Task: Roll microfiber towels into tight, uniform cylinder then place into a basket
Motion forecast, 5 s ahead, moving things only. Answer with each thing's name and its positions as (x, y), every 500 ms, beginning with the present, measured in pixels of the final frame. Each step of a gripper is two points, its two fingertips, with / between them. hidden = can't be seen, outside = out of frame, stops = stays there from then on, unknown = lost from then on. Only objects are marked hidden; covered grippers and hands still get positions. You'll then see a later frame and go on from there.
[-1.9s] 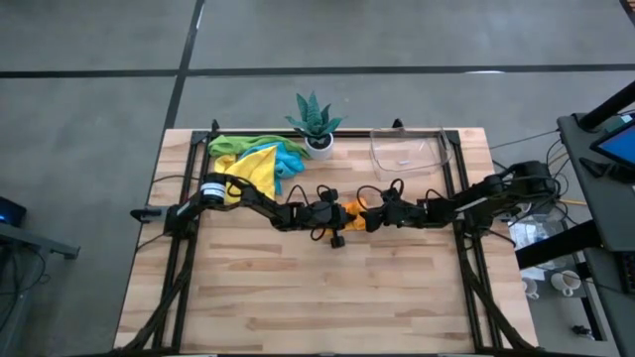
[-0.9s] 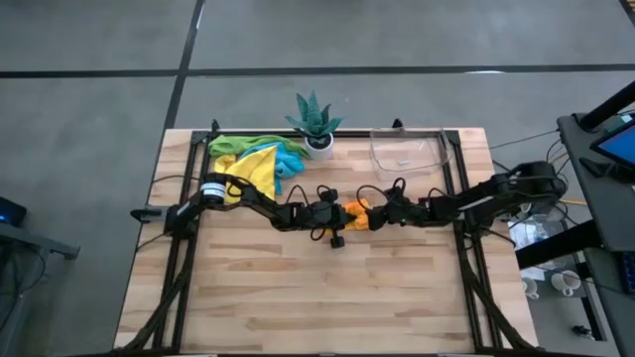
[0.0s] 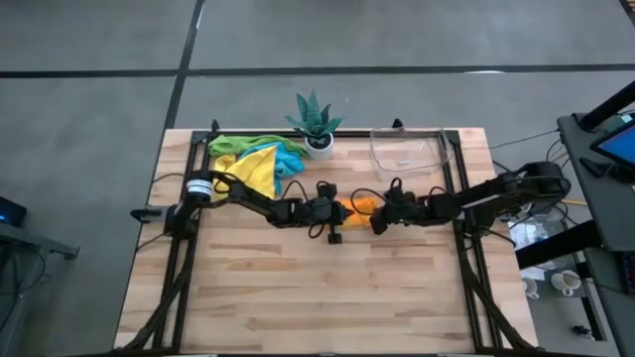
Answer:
orange microfiber towel: (359, 212) (366, 209) (369, 209) (371, 214) (373, 221) (373, 222) (372, 222) (372, 221) (369, 221) (365, 220) (362, 220)
robot's left gripper: (353, 213)/(353, 213) (358, 221)/(358, 221) (365, 217)/(365, 217) (357, 199)/(357, 199) (357, 228)/(357, 228) (356, 229)/(356, 229) (373, 222)/(373, 222) (382, 213)/(382, 213) (378, 209)/(378, 209) (375, 212)/(375, 212) (370, 210)/(370, 210)
robot's right gripper: (376, 210)/(376, 210) (391, 202)/(391, 202) (392, 203)/(392, 203) (391, 204)/(391, 204) (389, 204)/(389, 204) (389, 205)/(389, 204) (387, 204)/(387, 204) (385, 205)/(385, 205) (380, 205)/(380, 205) (372, 211)/(373, 210) (370, 212)/(370, 212)

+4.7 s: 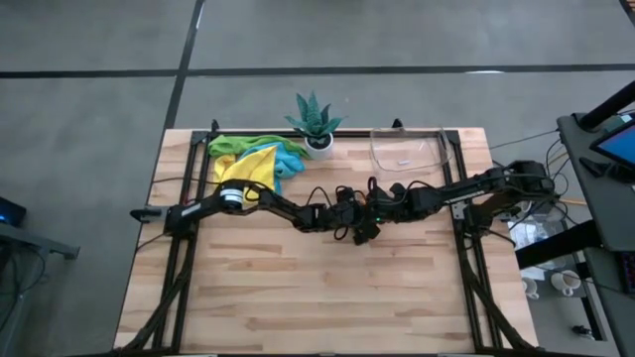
robot's left gripper: (374, 211)/(374, 211) (368, 209)/(368, 209) (354, 207)/(354, 207) (348, 200)/(348, 200) (361, 210)/(361, 210) (358, 213)/(358, 213) (357, 214)/(357, 214) (358, 213)/(358, 213) (360, 207)/(360, 207) (363, 220)/(363, 220) (363, 231)/(363, 231)
robot's right gripper: (371, 211)/(371, 211) (370, 212)/(370, 212) (369, 213)/(369, 213) (361, 220)/(361, 220) (360, 220)/(360, 220) (359, 221)/(360, 218) (365, 213)/(371, 205) (366, 218)/(368, 215) (368, 224)/(369, 222) (366, 224)/(367, 222) (368, 217)/(369, 215)

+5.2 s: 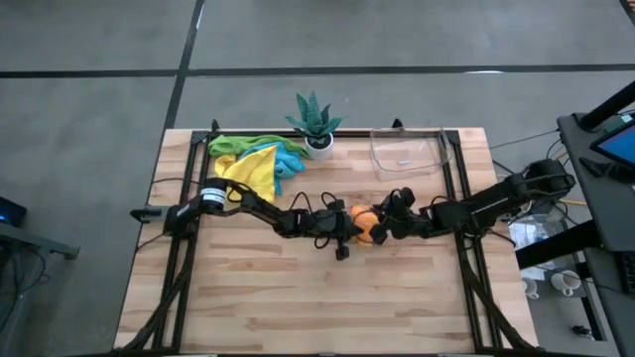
robot's left gripper: (363, 231)/(363, 231) (360, 232)/(360, 232) (355, 220)/(355, 220) (355, 222)/(355, 222) (357, 224)/(357, 224) (357, 226)/(357, 226) (357, 226)/(357, 226) (358, 226)/(358, 226) (358, 223)/(358, 224) stops
robot's right gripper: (370, 208)/(372, 206) (370, 212)/(370, 212) (374, 225)/(374, 225) (381, 221)/(381, 221) (376, 216)/(379, 212) (367, 217)/(375, 211) (359, 222)/(366, 216) (356, 223)/(363, 218) (354, 227)/(359, 222) (352, 228)/(358, 222) (348, 234)/(353, 226)

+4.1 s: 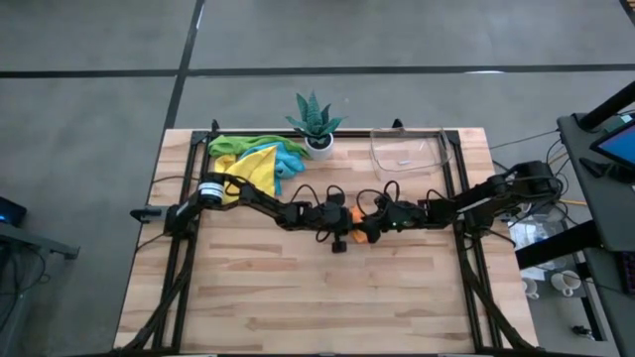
robot's left gripper: (358, 222)/(358, 222) (357, 220)/(357, 220) (356, 219)/(356, 219) (355, 219)/(355, 219) (344, 208)/(344, 208) (351, 222)/(351, 222) (362, 218)/(362, 218) (354, 204)/(354, 204) stops
robot's right gripper: (354, 227)/(359, 222) (350, 229)/(356, 223) (349, 234)/(353, 227) (351, 230)/(352, 230) (352, 229)/(352, 229) (352, 223)/(352, 222) (353, 222)/(353, 222) (352, 222)/(352, 222) (360, 213)/(362, 210) (355, 217)/(360, 210) (358, 218)/(365, 204)

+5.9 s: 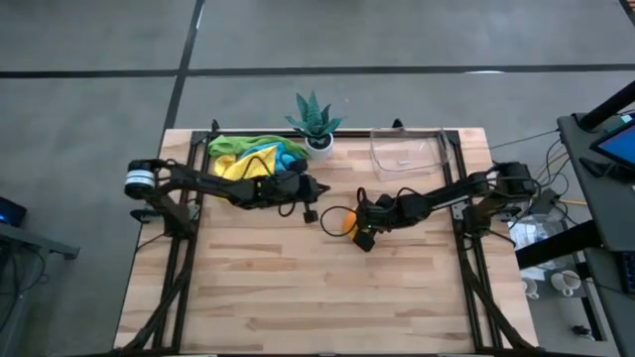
orange microfiber towel: (356, 224) (358, 224) (381, 184) (405, 154) (426, 144) (422, 151) stops
robot's right gripper: (357, 234)/(368, 217) (361, 231)/(367, 222) (375, 189)/(377, 188) (411, 147)/(413, 147) (422, 145)/(424, 144) (415, 150)/(416, 150) (416, 155)/(421, 154) (419, 153)/(431, 150) (414, 153)/(428, 151) stops

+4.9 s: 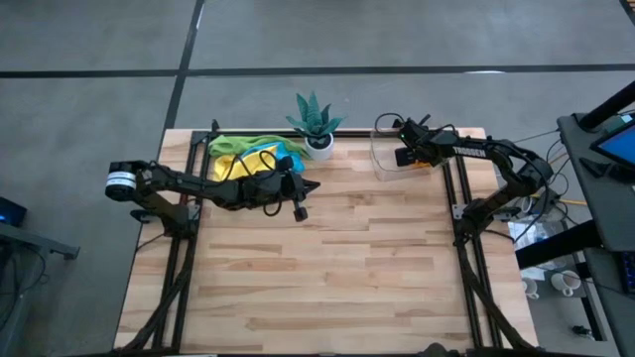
robot's left gripper: (320, 184)/(320, 184) (320, 185)/(320, 185) (320, 185)/(320, 185) (320, 184)/(320, 184) (320, 185)/(320, 185) (320, 185)/(320, 185) (320, 186)/(320, 186) (316, 187)/(316, 187) (300, 179)/(300, 179) (283, 157)/(289, 167) (273, 143)/(281, 155)
robot's right gripper: (414, 156)/(428, 153) (411, 155)/(432, 152) (414, 143)/(437, 142) (398, 144)/(420, 140) (404, 151)/(408, 149) (413, 150)/(413, 150) (421, 157)/(421, 157) (413, 140)/(413, 140) (391, 179)/(391, 178) (378, 194)/(379, 194) (361, 196)/(361, 196)

